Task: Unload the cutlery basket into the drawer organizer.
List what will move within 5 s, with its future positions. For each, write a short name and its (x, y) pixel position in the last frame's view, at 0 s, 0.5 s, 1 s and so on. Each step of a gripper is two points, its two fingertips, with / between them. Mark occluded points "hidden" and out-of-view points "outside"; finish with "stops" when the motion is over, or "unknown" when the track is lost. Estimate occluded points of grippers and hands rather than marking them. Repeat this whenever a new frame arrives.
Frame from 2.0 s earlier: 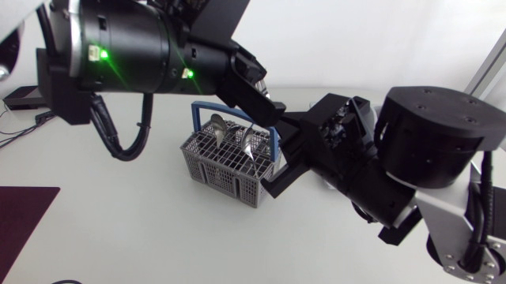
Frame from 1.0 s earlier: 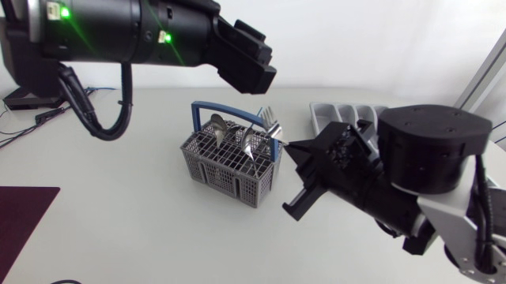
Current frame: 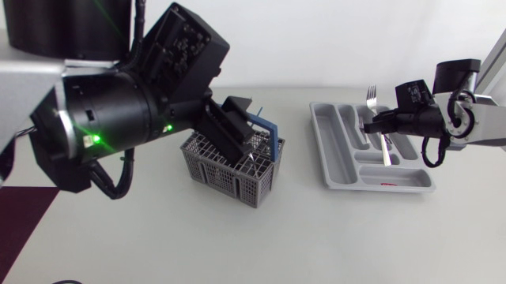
metal fork: (379, 126) (377, 119) (372, 120) (365, 126) stops
metal spoon: (252, 159) (252, 159) (252, 159) (252, 159) (252, 159) hidden (252, 159) (252, 159) (252, 159) (252, 157) (252, 145)
robot's left gripper: (221, 79)/(259, 119) (206, 92)/(243, 132) (200, 95)/(237, 133) (197, 91)/(234, 131) (205, 107)/(238, 145) (239, 117)/(268, 150) (233, 121)/(259, 146) (232, 129)/(255, 148) (240, 143)/(248, 150) (241, 143)/(245, 146) (243, 120)/(247, 125)
robot's right gripper: (373, 121)/(374, 121) (372, 113)/(372, 113) (368, 116)/(368, 116) (363, 122)/(372, 123) (369, 114)/(387, 114) (350, 136)/(370, 133) (342, 147)/(362, 141) (334, 153)/(354, 147) (331, 155)/(351, 148) (329, 159)/(350, 151) (328, 162)/(349, 153)

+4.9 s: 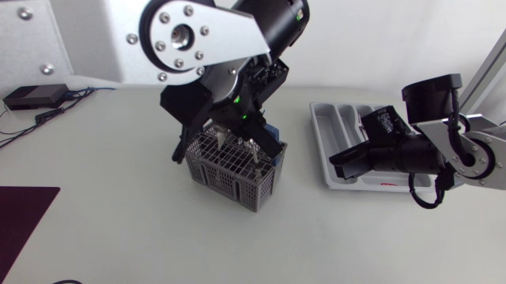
metal spoon: (253, 148) (250, 130) (263, 128) (276, 126) (287, 125) (289, 126) (290, 124) (315, 136) (330, 128) (345, 120) (353, 117)
robot's left gripper: (242, 125)/(246, 130) (241, 108)/(245, 114) (236, 91)/(240, 97) (248, 78)/(253, 83) (262, 98)/(267, 102) (262, 100)/(267, 104) (263, 102)/(269, 106) (230, 60)/(266, 74) (210, 68)/(239, 98) (212, 93)/(224, 131) (218, 99)/(222, 141)
robot's right gripper: (328, 162)/(349, 153) (322, 163)/(342, 154) (306, 158)/(325, 144) (294, 145)/(319, 120) (277, 135)/(299, 114) (279, 130)/(291, 118) (283, 121)/(284, 120) (307, 131)/(307, 131) (357, 118)/(358, 118) (350, 109)/(351, 109) (349, 114)/(350, 114)

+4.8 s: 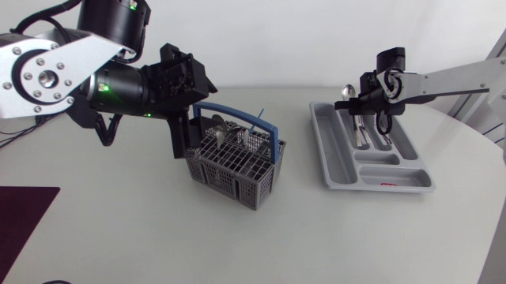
metal spoon: (353, 115) (352, 121) (351, 126) stops
metal spoon: (221, 143) (221, 143) (221, 143) (221, 143) (221, 143) (220, 143) (217, 142) (216, 134) (211, 126) (203, 119) (205, 113)
robot's left gripper: (217, 97)/(222, 138) (221, 105)/(223, 145) (225, 114)/(221, 153) (223, 103)/(215, 134) (223, 116)/(215, 139) (218, 120)/(212, 136) (212, 124)/(211, 127) (209, 108)/(208, 111) (201, 107)/(201, 110) (189, 109)/(190, 112) (174, 83)/(176, 87)
robot's right gripper: (350, 112)/(351, 112) (346, 120)/(351, 120) (350, 107)/(370, 106) (337, 135)/(359, 126) (319, 152)/(342, 136) (305, 163)/(328, 144) (305, 168)/(329, 148) (302, 170)/(326, 149) (299, 174)/(322, 151) (298, 176)/(320, 154) (296, 177)/(318, 155)

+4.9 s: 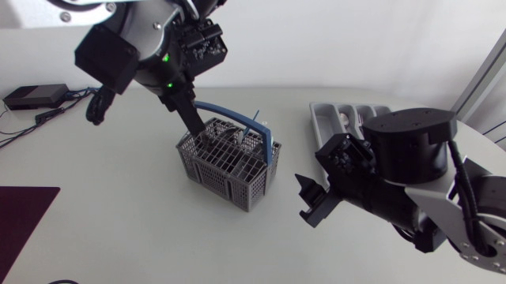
metal spoon: (198, 113) (232, 114) (267, 115) (288, 118) (290, 121) (291, 126) (291, 132) (291, 139) (328, 133) (355, 118) (355, 114)
robot's left gripper: (177, 93)/(179, 96) (185, 40)/(188, 43) (235, 50)/(239, 53) (263, 75)/(267, 77) (262, 80)/(266, 82) (265, 83)/(269, 85) (265, 81)/(269, 85) (257, 72)/(273, 85) (215, 22)/(262, 53) (191, 70)/(228, 109) (184, 106)/(215, 143)
robot's right gripper: (296, 178)/(318, 155) (298, 155)/(325, 130) (287, 131)/(318, 106) (271, 117)/(302, 95) (270, 118)/(294, 100) (279, 115)/(283, 112) (281, 118)/(283, 117) (279, 128)/(280, 126) (318, 129)/(319, 128) (356, 110)/(358, 109) (351, 114)/(352, 114)

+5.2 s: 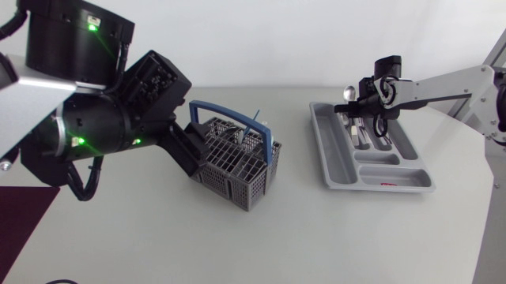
metal spoon: (353, 116) (352, 125) (351, 129) (351, 129) (351, 129) (351, 129) hidden hidden hidden hidden hidden
gray cutlery basket with blue handle: (229, 160) (229, 160) (229, 160) (229, 160) (229, 160) (229, 159) (235, 154) (238, 153) (233, 154) (228, 156) (225, 156)
blue plastic utensil: (247, 131) (247, 131) (247, 131) (247, 131) (247, 131) (248, 130) (254, 132) (260, 139) (257, 142) (255, 145) (254, 148)
light green plastic spoon: (267, 150) (267, 150) (267, 150) (267, 150) (267, 150) (267, 150) (261, 155) (252, 162) (246, 164) (239, 167) (235, 168)
robot's left gripper: (184, 108)/(215, 143) (188, 116)/(217, 145) (197, 144)/(222, 167) (200, 153)/(223, 172) (164, 147)/(190, 163) (183, 172)/(188, 175) (200, 137)/(204, 139) (199, 134)/(202, 135) (213, 128)/(216, 129) (201, 134)/(205, 135) (195, 137)/(199, 139)
robot's right gripper: (349, 114)/(350, 114) (342, 119)/(356, 119) (322, 106)/(347, 102) (315, 109)/(341, 104) (292, 126)/(315, 120) (281, 140)/(283, 140) (271, 169)/(271, 169) (292, 149)/(292, 149) (260, 166)/(260, 166) (269, 149)/(276, 141) (254, 156)/(262, 143)

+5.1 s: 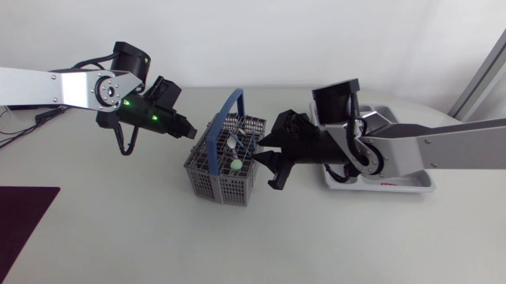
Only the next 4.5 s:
blue plastic utensil: (254, 148) (254, 147) (257, 130) (292, 133) (327, 136) (336, 142) (327, 151) stops
robot's left gripper: (195, 136)/(198, 138) (194, 137)/(197, 139) (198, 137)/(202, 139) (197, 135)/(201, 137) (197, 136)/(201, 138) (195, 136)/(199, 138) (196, 138)/(199, 141) (200, 141)/(203, 143) stops
robot's right gripper: (251, 158)/(259, 144) (250, 144)/(252, 140) (258, 123)/(258, 122) (309, 104)/(309, 104) (345, 115)/(345, 115) (336, 130)/(337, 130) (328, 115)/(344, 111) (268, 156)/(280, 129) (246, 150)/(252, 136) (240, 146)/(244, 135)

